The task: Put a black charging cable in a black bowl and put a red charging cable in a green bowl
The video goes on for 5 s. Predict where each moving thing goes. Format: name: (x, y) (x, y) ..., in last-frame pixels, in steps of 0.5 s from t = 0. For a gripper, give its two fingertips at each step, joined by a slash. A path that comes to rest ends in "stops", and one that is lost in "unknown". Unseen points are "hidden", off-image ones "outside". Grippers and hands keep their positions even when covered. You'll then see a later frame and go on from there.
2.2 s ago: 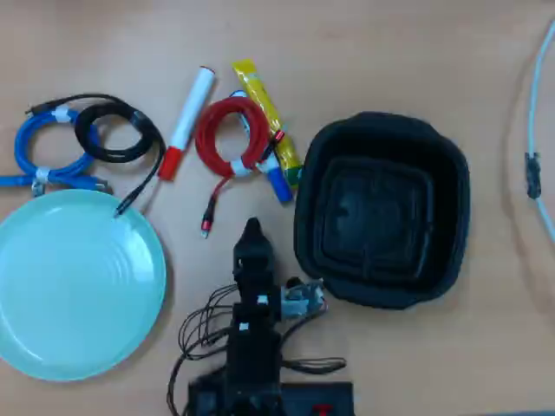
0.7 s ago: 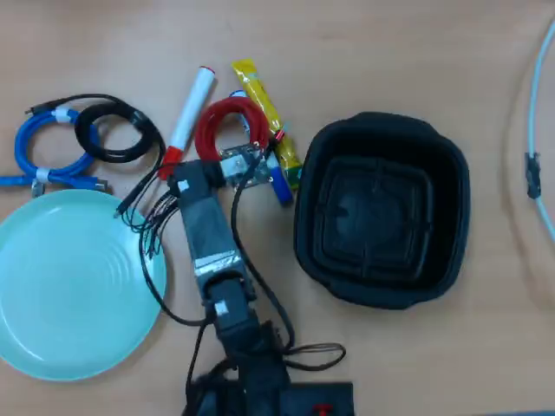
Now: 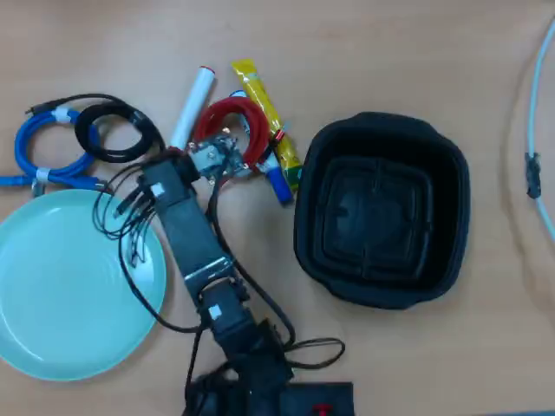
black coiled charging cable: (114, 137) (114, 137) (114, 137) (114, 137) (114, 137) (111, 150) (103, 159) (112, 163) (214, 178) (338, 196) (372, 198)
gripper: (162, 159)/(175, 186) (126, 166)/(127, 195) (109, 143)/(110, 174) (106, 128)/(110, 157) (112, 145)/(108, 172) (108, 171)/(108, 171) (105, 169)/(105, 169) (97, 152)/(97, 152) (232, 141)/(232, 141) (331, 192)/(331, 192) (351, 223)/(351, 223)

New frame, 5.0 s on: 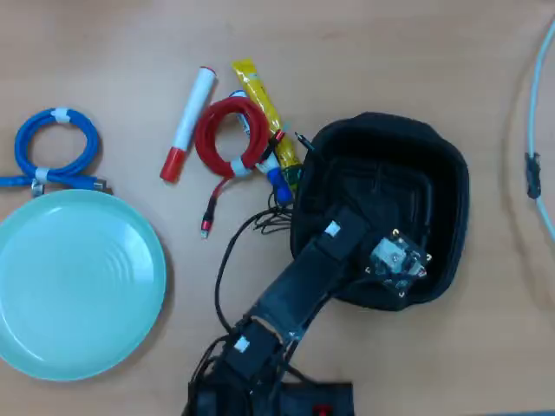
red coiled charging cable: (232, 146) (232, 146) (232, 146) (232, 146) (232, 146) (232, 146) (232, 146) (232, 146) (221, 147) (191, 152) (117, 192)
white marker with red cap: (188, 124) (186, 124) (186, 124) (186, 124) (186, 124) (186, 124) (186, 124) (186, 124) (183, 123) (173, 120) (185, 123)
white marker with blue cap: (261, 146) (261, 146) (261, 146) (261, 146) (261, 146) (261, 146) (261, 146) (261, 146) (258, 148) (249, 153) (255, 149)
gripper: (351, 223)/(351, 223) (365, 215)/(341, 232) (285, 148)/(271, 181) (182, 154)/(187, 188) (186, 154)/(199, 185) (202, 131)/(213, 161) (209, 140)/(219, 170) (225, 147)/(232, 176) (229, 162)/(232, 173) (191, 162)/(195, 172) (134, 172)/(142, 182)

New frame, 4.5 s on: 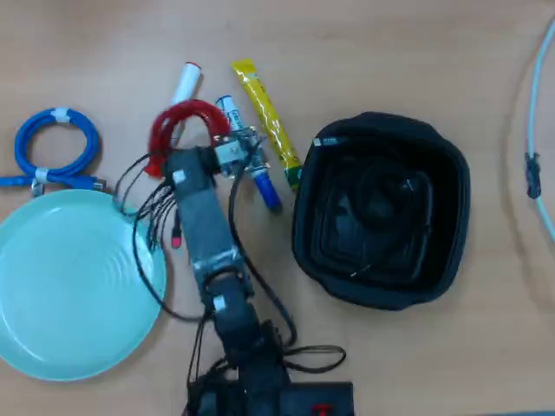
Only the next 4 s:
black coiled charging cable: (379, 196) (379, 196) (379, 196) (379, 196) (379, 196) (379, 196) (379, 196) (392, 205) (410, 219)
red coiled charging cable: (191, 152) (117, 192) (75, 224) (80, 244) (85, 263) stops
black square bowl: (381, 211) (381, 211) (381, 211) (381, 211) (381, 211) (381, 211) (381, 211) (392, 219) (407, 231)
white marker with red cap: (173, 120) (185, 123) (190, 125) (186, 124) (182, 122) (181, 121) (179, 121) (187, 124) (186, 123)
gripper: (191, 162)/(195, 172) (134, 172)/(142, 182) (54, 258)/(66, 263) (56, 278)/(72, 285) (34, 265)/(79, 286) (121, 166)/(152, 201) (208, 179)/(227, 216) (241, 186)/(252, 223) (272, 190)/(277, 227)

